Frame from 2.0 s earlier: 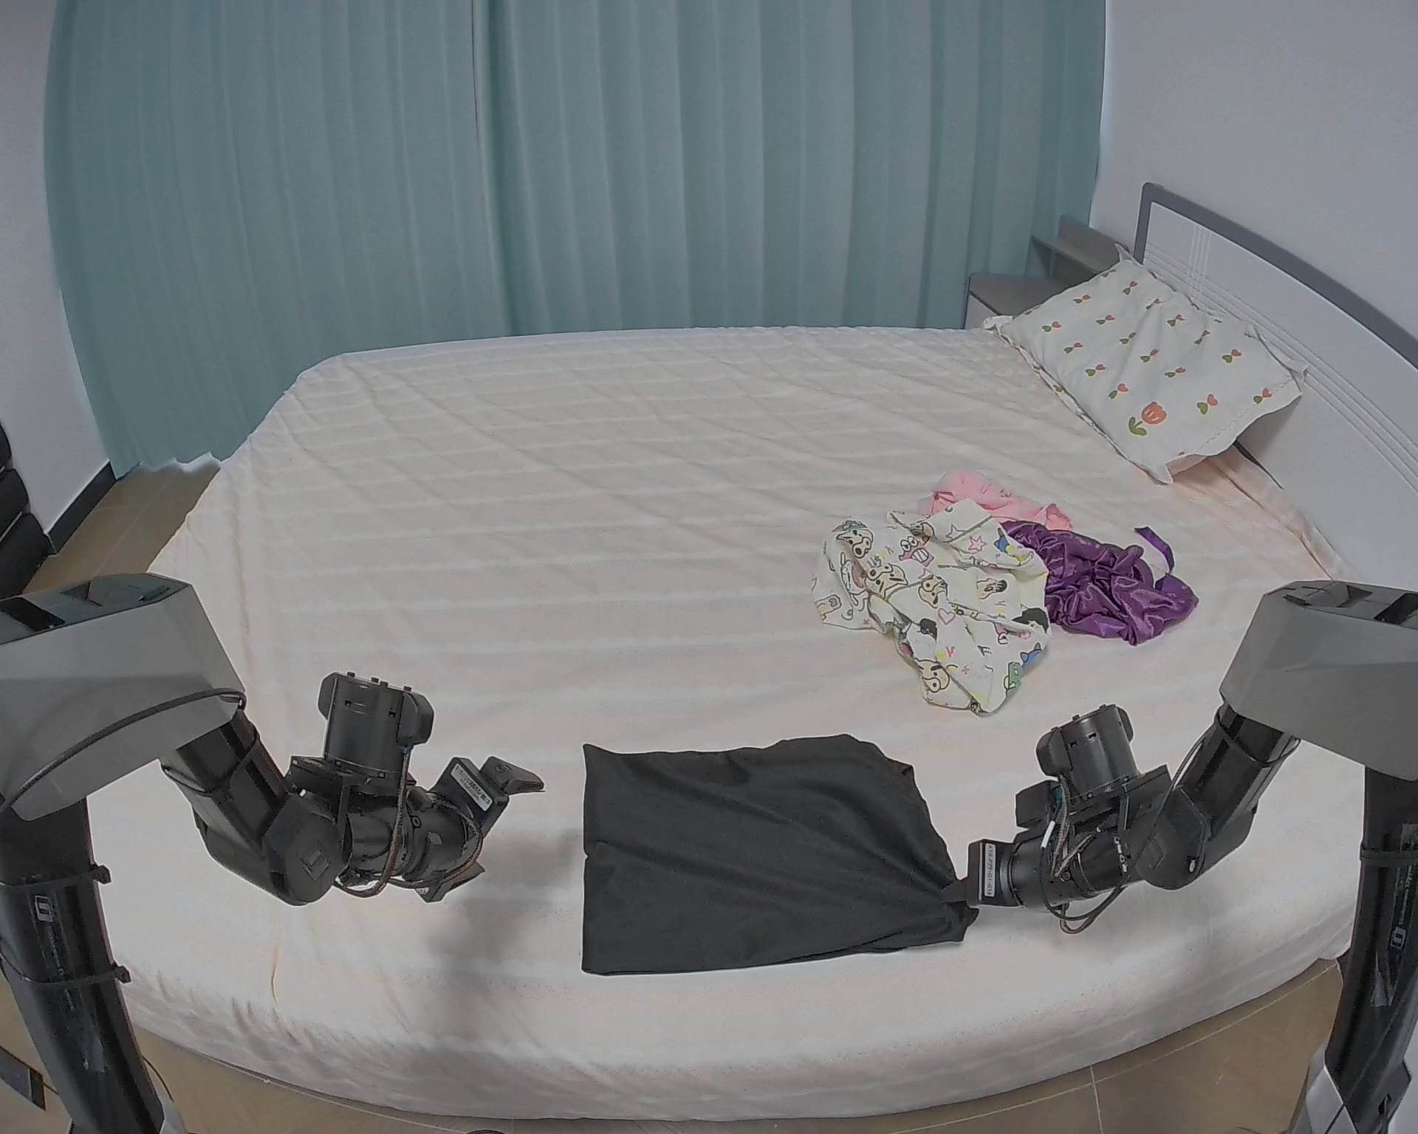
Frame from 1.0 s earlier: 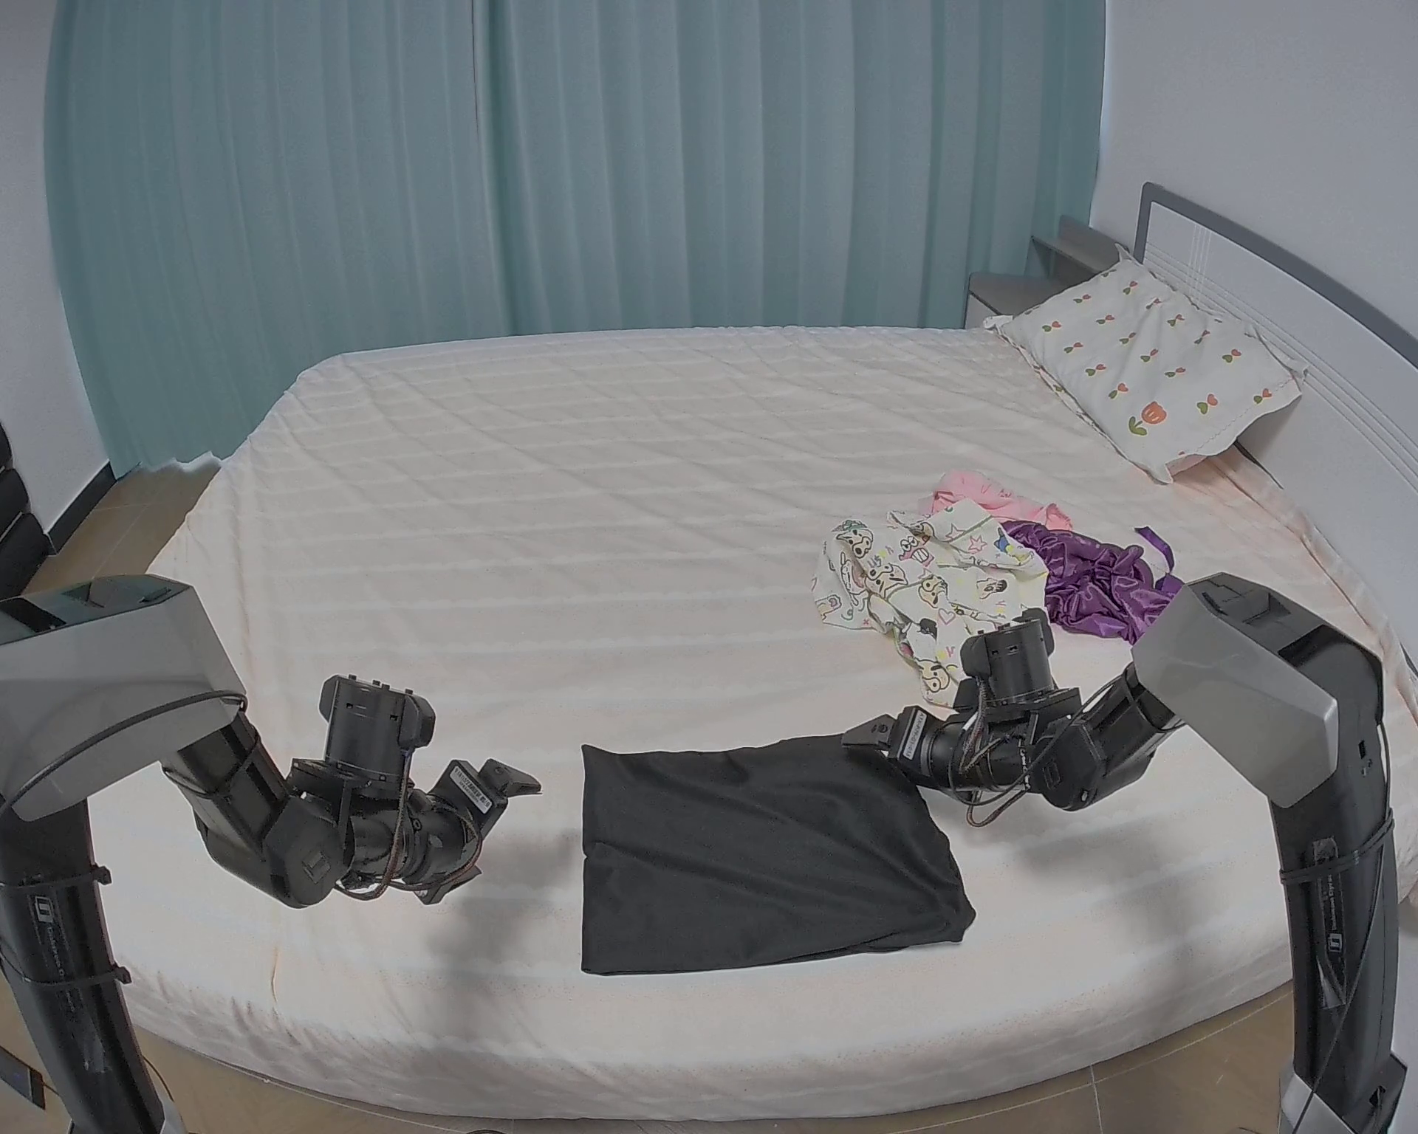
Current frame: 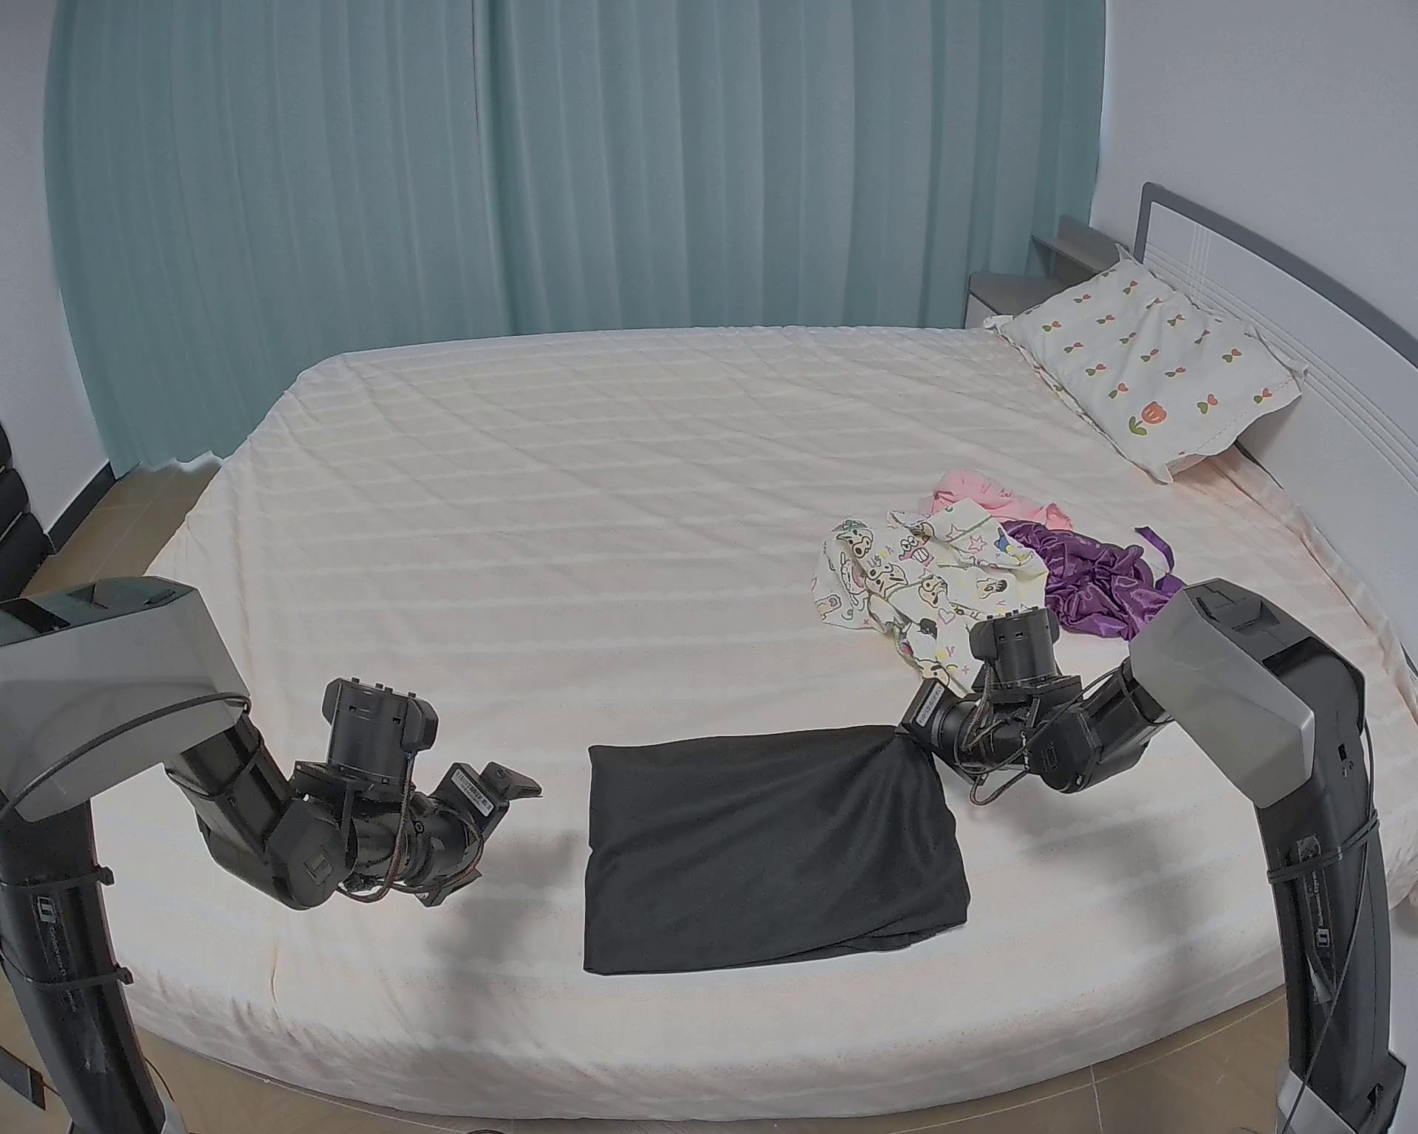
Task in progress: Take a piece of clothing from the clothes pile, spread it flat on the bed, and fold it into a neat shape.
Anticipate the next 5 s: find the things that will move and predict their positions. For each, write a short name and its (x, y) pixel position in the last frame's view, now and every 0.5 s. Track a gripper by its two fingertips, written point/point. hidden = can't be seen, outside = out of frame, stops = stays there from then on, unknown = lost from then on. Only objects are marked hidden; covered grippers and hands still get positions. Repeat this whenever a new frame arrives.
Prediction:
black folded garment: (771, 848) (771, 848) (771, 848) (771, 848) (773, 848) (760, 850) (748, 850) (740, 853) (729, 857) (727, 862) (742, 868)
robot's left gripper: (477, 870)/(536, 791) (478, 868)/(537, 789) (504, 837)/(586, 793) (585, 850)/(674, 830) (637, 855)/(654, 851) (605, 832)/(611, 829) (582, 836)/(588, 834) (575, 838)/(581, 835) (569, 839)/(575, 836) (564, 843)/(571, 840) (522, 851)/(599, 810)
robot's right gripper: (902, 727)/(905, 730) (899, 716)/(959, 769) (927, 770)/(983, 823) (915, 813)/(973, 863) (912, 818)/(971, 868) (914, 818)/(971, 868) (915, 818)/(972, 868) stops

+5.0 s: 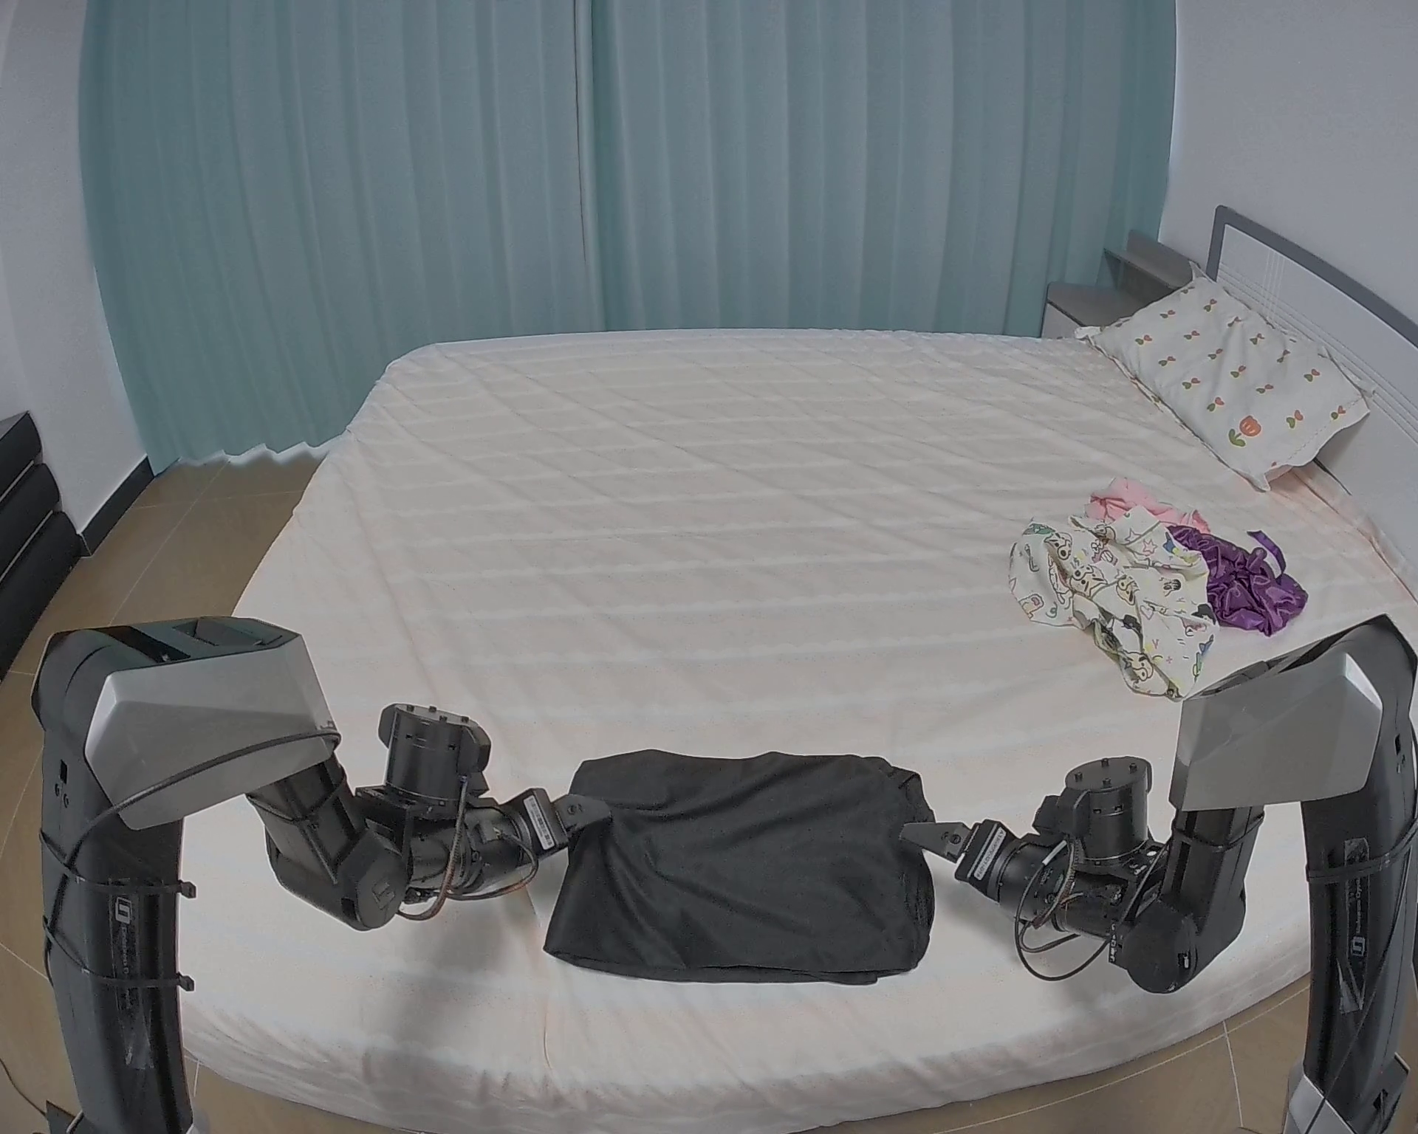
robot's left gripper: (522, 851)/(599, 810) (495, 806)/(558, 750) (492, 804)/(554, 747) (493, 803)/(555, 747) (493, 804)/(555, 748) (493, 804)/(556, 747) (493, 804)/(556, 748) (493, 804)/(556, 748) (492, 802)/(555, 746) (443, 747)/(516, 691) (291, 825)/(363, 784)
robot's right gripper: (909, 828)/(967, 874) (867, 897)/(938, 916) (914, 944)/(919, 944) (897, 929)/(973, 932) (888, 770)/(960, 801) (867, 744)/(922, 771) (896, 765)/(900, 767) (909, 748)/(912, 749) (897, 721)/(967, 760) (997, 688)/(1069, 735) (1173, 712)/(1243, 744)

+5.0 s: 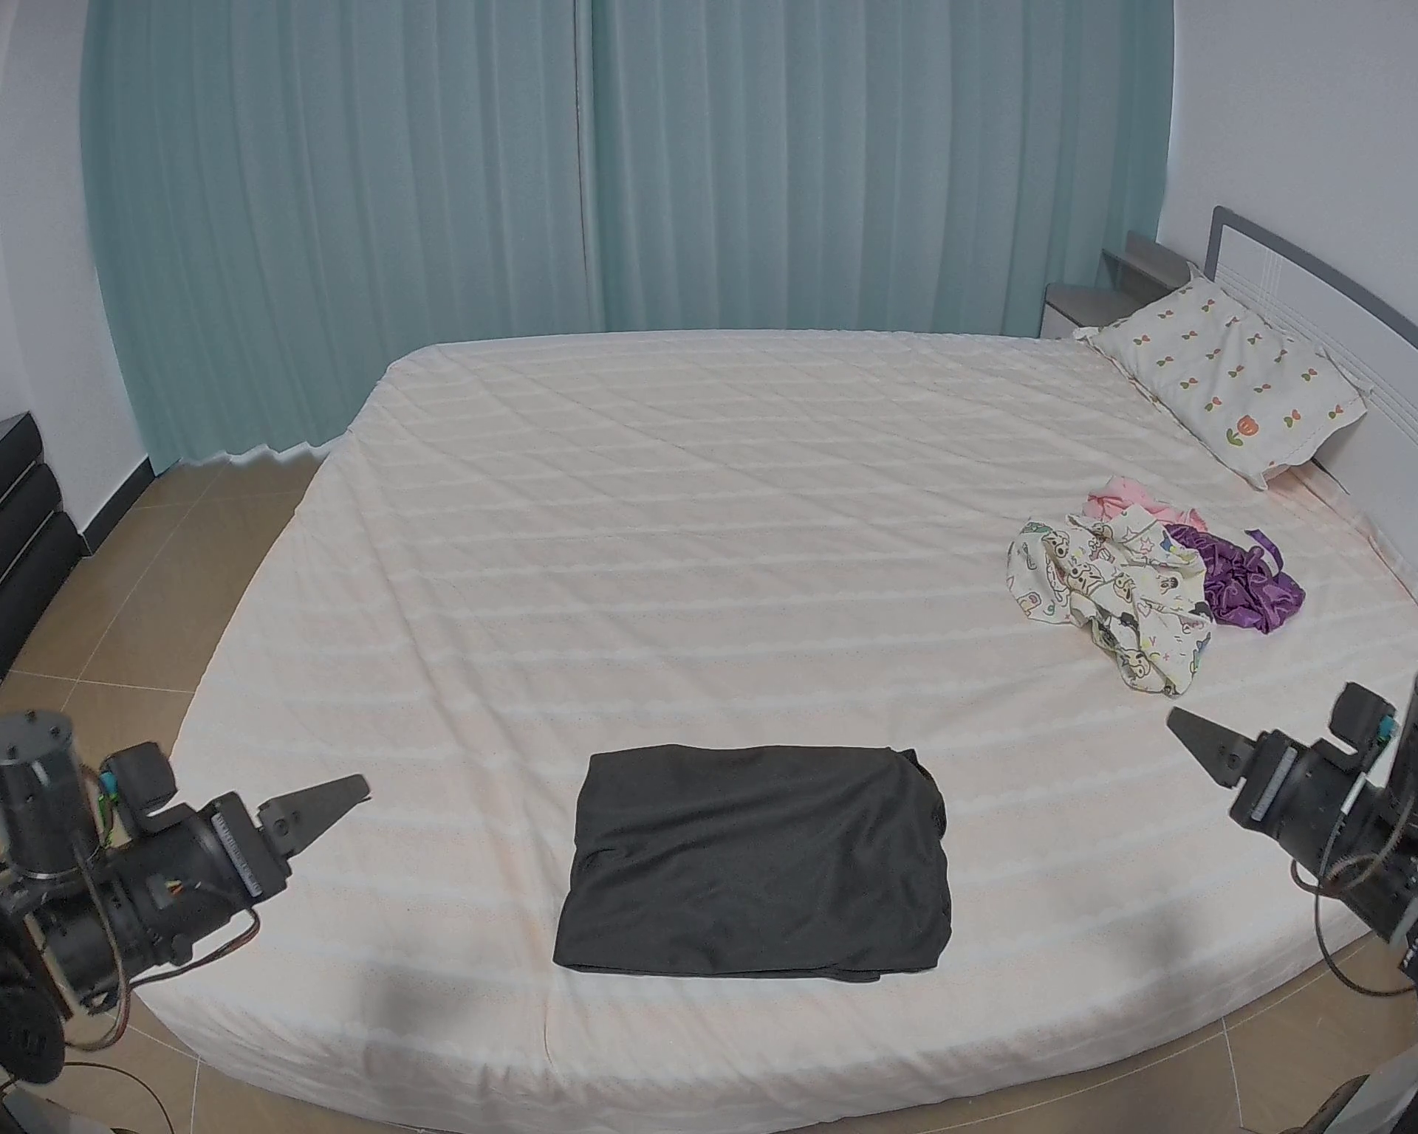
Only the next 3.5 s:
robot's left gripper: (291, 825)/(363, 784) (168, 926)/(238, 928) (62, 929)/(154, 971) (70, 942)/(172, 1002) (78, 948)/(182, 1012) stops
robot's right gripper: (1173, 712)/(1243, 744) (1296, 831)/(1352, 843) (1327, 941)/(1393, 909) (1337, 950)/outside (1333, 960)/(1411, 908) (1383, 913)/outside (1376, 914)/outside (1334, 953)/(1409, 905)

